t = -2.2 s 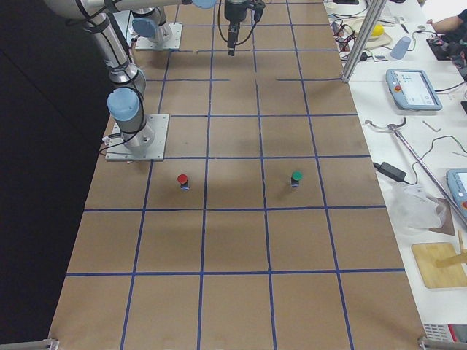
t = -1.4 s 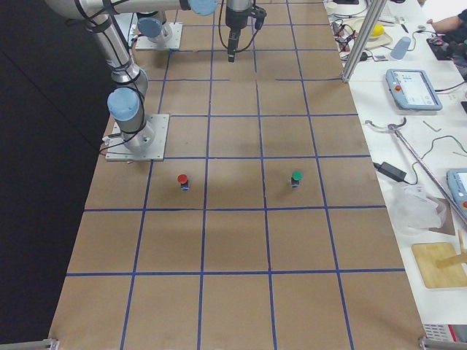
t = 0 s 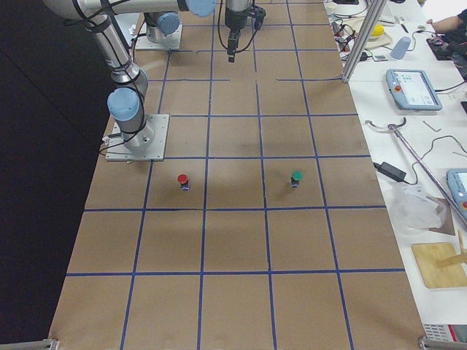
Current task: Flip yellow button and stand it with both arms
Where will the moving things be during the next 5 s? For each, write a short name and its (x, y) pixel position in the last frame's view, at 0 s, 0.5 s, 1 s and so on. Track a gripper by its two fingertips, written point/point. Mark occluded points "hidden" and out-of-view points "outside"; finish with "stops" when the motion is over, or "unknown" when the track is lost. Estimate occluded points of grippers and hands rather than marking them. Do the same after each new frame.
left gripper: (231, 62)/(231, 57) (231, 61)/(231, 56) (230, 62)/(230, 58) (232, 61)/(231, 56) (235, 59)/(231, 54) (238, 49)/(233, 45) (241, 38)/(234, 35) (244, 28)/(235, 26) (243, 26)/(236, 24) (242, 24)/(237, 22) (243, 28)/(238, 26)
right gripper: outside outside outside outside (247, 34)/(251, 34) (245, 30)/(249, 31) (243, 26)/(247, 28) (241, 22)/(244, 25) (241, 21)/(244, 24) (240, 19)/(244, 23) outside

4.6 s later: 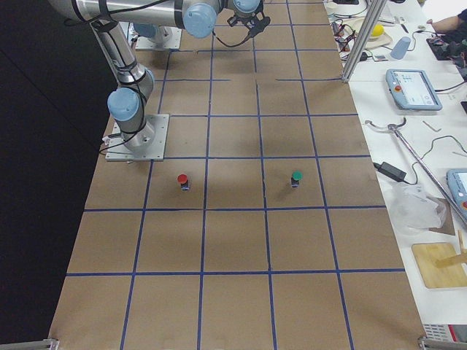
yellow push button: hidden hidden hidden hidden (239, 106) (242, 125) (246, 144) (249, 163) (245, 172) (242, 177) (240, 177)
left gripper: (242, 23)/(237, 22) (243, 29)/(238, 28) (243, 42)/(239, 41) (242, 74)/(239, 72) (240, 107)/(238, 103) (244, 126)/(241, 123) (249, 145)/(243, 142) (252, 163)/(246, 160) (250, 171)/(243, 171) (247, 176)/(239, 175) (246, 173)/(236, 172)

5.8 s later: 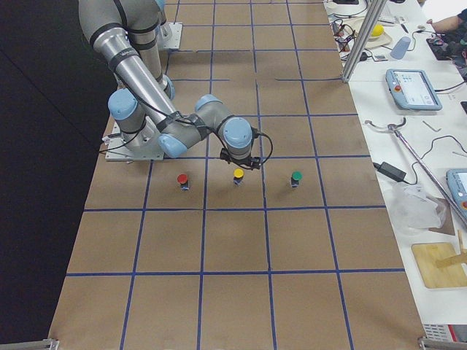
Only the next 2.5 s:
left gripper: (246, 167)/(230, 163) (244, 139)/(233, 135) (241, 110)/(236, 106) (238, 84)/(238, 79) (230, 71)/(230, 66) (225, 63)/(225, 58)

